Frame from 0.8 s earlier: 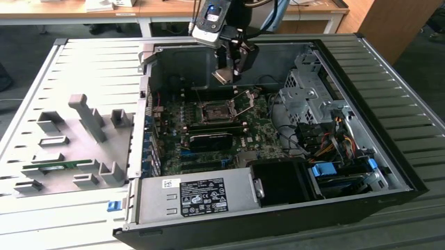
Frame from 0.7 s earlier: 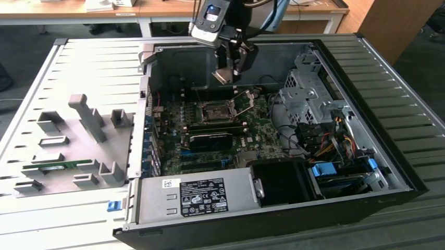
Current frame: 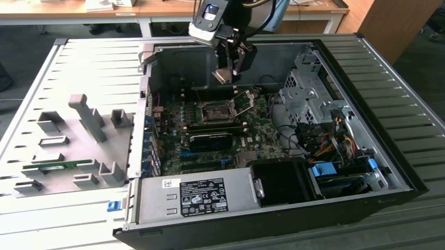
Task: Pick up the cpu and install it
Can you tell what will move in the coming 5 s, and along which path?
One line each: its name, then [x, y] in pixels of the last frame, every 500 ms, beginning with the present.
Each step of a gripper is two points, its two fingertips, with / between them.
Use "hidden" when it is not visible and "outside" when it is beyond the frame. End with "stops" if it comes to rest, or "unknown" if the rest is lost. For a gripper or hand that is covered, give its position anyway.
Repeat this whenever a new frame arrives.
gripper: [235, 84]/[224, 73] [234, 85]/[224, 73] [234, 86]/[224, 73] [233, 87]/[225, 74] [232, 88]/[226, 75] [231, 88]/[226, 75] [231, 91]/[227, 77] stops

